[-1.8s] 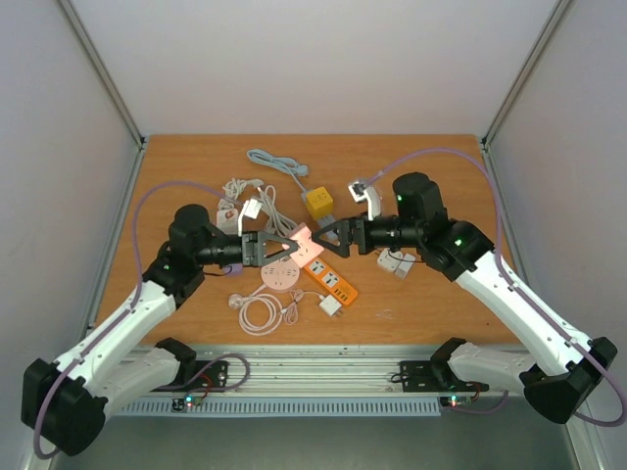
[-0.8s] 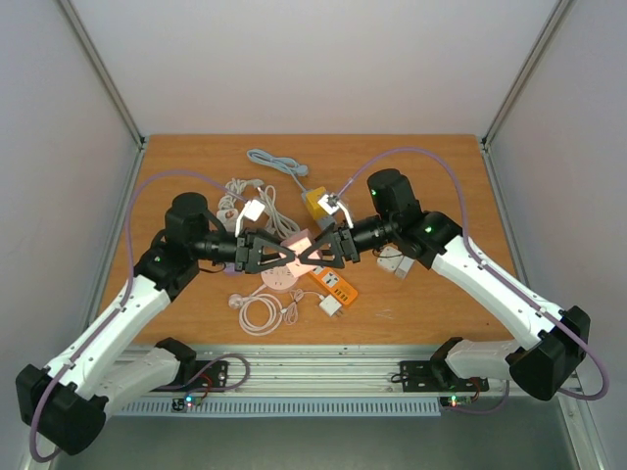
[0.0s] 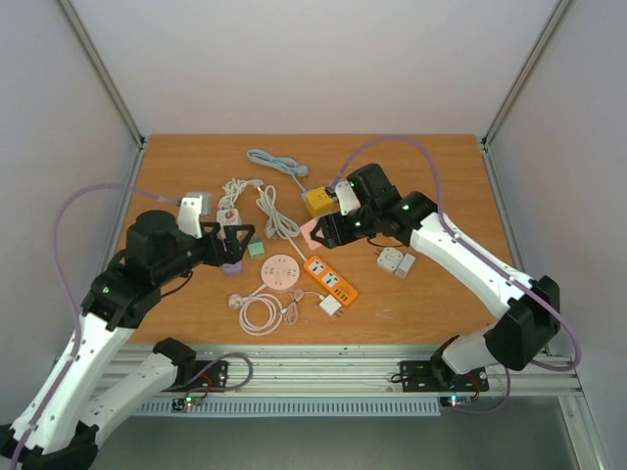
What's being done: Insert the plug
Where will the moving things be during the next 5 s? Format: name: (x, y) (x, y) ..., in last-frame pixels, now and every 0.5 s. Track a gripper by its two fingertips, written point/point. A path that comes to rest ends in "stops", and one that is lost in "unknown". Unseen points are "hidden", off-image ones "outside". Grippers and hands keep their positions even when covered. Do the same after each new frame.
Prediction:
pink cube adapter: (315, 232) (331, 219) stops
robot's left gripper: (222, 224)/(255, 229) (193, 246)/(231, 249) (193, 252)/(231, 256) stops
robot's right gripper: (314, 238)/(329, 221) (327, 220)/(344, 206) stops

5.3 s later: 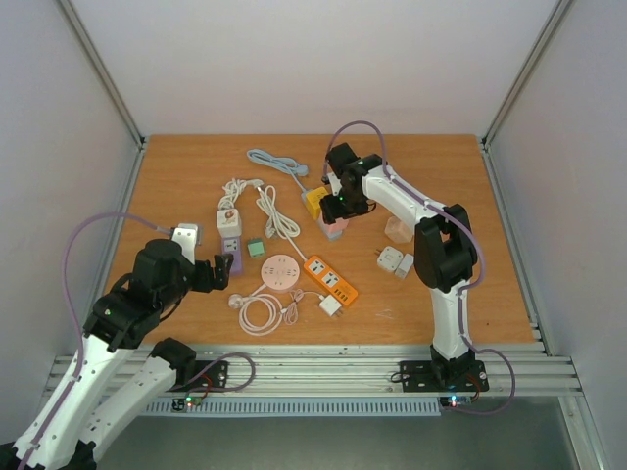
beige cube adapter: (399, 229) (399, 229) (399, 229) (399, 229) (399, 229) (399, 229) (398, 229) (393, 226) (374, 228) (320, 236) (288, 231)
robot's left gripper: (195, 252)/(233, 257) (195, 252)/(234, 257) (196, 252)/(234, 257) (196, 252)/(234, 257) (196, 252)/(234, 257) (196, 252)/(234, 257) (198, 252)/(235, 258) (198, 252)/(236, 258) (214, 257)/(248, 262) (242, 251)/(266, 246) (257, 245)/(274, 234)
robot's right gripper: (327, 221)/(343, 208) (327, 222)/(343, 209) (325, 228)/(340, 214) (324, 228)/(339, 214) (324, 211)/(352, 191) (387, 219)/(420, 217) (387, 220)/(419, 224) (382, 219)/(404, 223) (365, 220)/(384, 223) (304, 246)/(320, 242) (280, 227)/(293, 227)

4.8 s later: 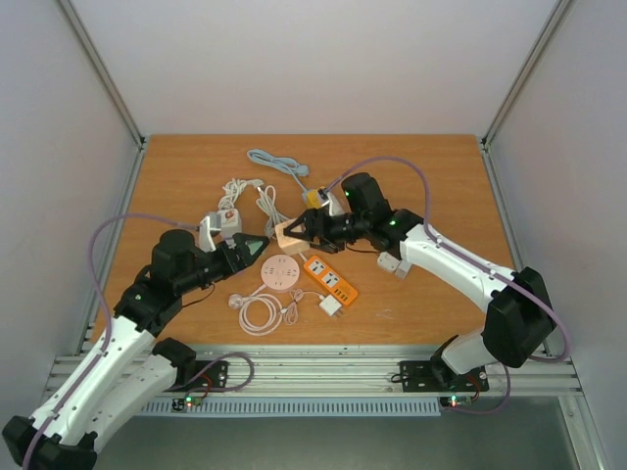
beige cube adapter: (293, 237) (279, 219) (275, 220) (273, 219) (272, 227) (278, 242) (277, 252) (274, 255) (282, 255) (317, 256) (321, 258)
robot's left gripper: (250, 251)/(270, 240) (268, 235)/(276, 223) (262, 226)/(264, 215) (268, 226)/(268, 216) (264, 232)/(268, 222) (271, 248)/(280, 242) (271, 258)/(281, 253) (270, 259)/(280, 254) (254, 256)/(272, 248) (194, 251)/(226, 243) (154, 257)/(194, 249)
robot's right gripper: (285, 237)/(298, 235) (272, 218)/(284, 220) (269, 220)/(280, 223) (267, 219)/(277, 222) (275, 224)/(294, 207) (287, 263)/(292, 221) (282, 272)/(282, 240) (278, 274)/(278, 246) (279, 270)/(281, 245) (310, 264)/(319, 244) (316, 266)/(326, 248)

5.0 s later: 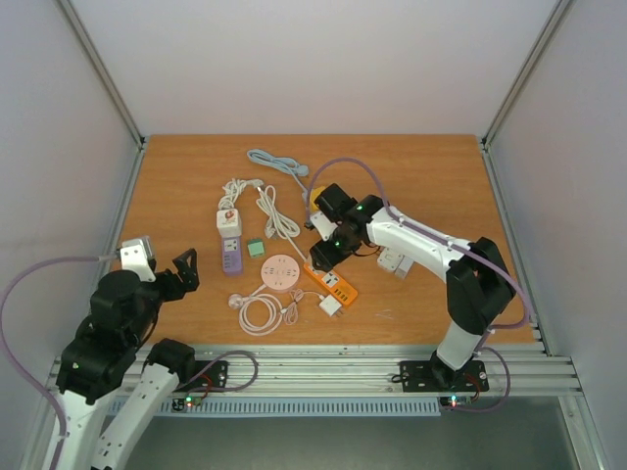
beige cube adapter: (321, 258) (319, 257) (318, 257) (317, 257) (318, 256) (321, 252) (320, 253) (317, 255) (313, 256) (307, 247) (303, 242)
orange power strip: (330, 280) (330, 280) (330, 280) (330, 280) (331, 280) (331, 280) (331, 280) (331, 281) (328, 279) (322, 269) (318, 264)
robot's right gripper: (316, 267)/(326, 249) (314, 267)/(324, 250) (313, 267)/(323, 250) (313, 266)/(323, 248) (314, 265)/(324, 248) (317, 263)/(327, 246) (315, 266)/(324, 249) (315, 268)/(324, 251) (313, 269)/(323, 251) (306, 257)/(318, 240) (299, 247)/(312, 231)

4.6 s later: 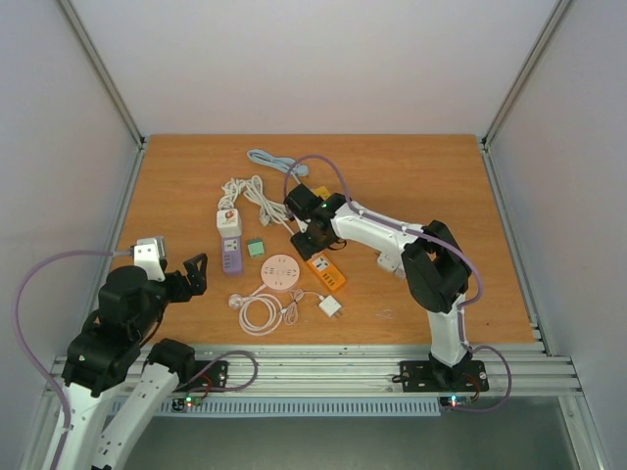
white charger block: (405, 265) hidden hidden (405, 265) (405, 265) (405, 265) (402, 262) (361, 256) (293, 249) (281, 244) (270, 240)
robot's left gripper: (166, 258)/(206, 255) (166, 258)/(206, 255) (166, 258)/(206, 255) (167, 258)/(206, 255) (171, 258)/(210, 256) (173, 258)/(211, 256) (174, 258)/(212, 256) (211, 257)/(242, 261) (249, 253)/(265, 257) (263, 242)/(267, 241) (266, 240)/(266, 240)
robot's right gripper: (304, 253)/(316, 236) (298, 245)/(312, 229) (295, 247)/(314, 226) (323, 230)/(350, 210) (400, 237)/(428, 238) (401, 250)/(420, 253) (402, 257)/(412, 259) (350, 243)/(359, 239) (288, 246)/(292, 238) (267, 237)/(269, 229) (263, 236)/(264, 228)

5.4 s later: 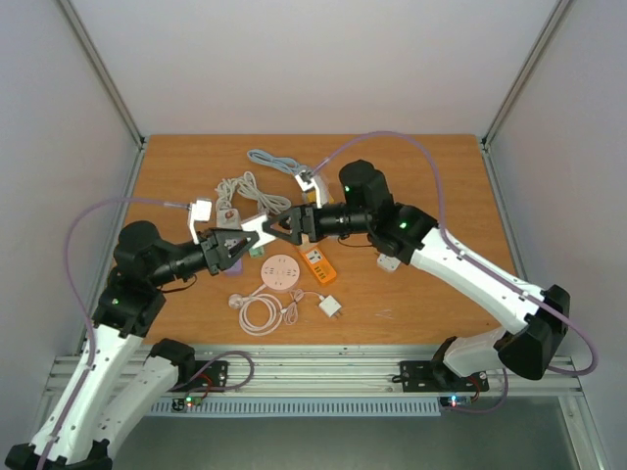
white charger block: (259, 231) (250, 244) (250, 257) (249, 257) hidden (279, 268) (282, 269) (282, 269) (278, 266) stops
robot's left gripper: (255, 232)/(258, 235) (246, 245)/(252, 255) (245, 253)/(250, 265) (244, 254)/(249, 265) (207, 233)/(241, 259) (189, 246)/(225, 252) stops
robot's right gripper: (264, 236)/(276, 216) (240, 243)/(262, 223) (234, 257)/(256, 242) (237, 261)/(253, 251) (267, 258)/(286, 248) (280, 266)/(297, 258) stops

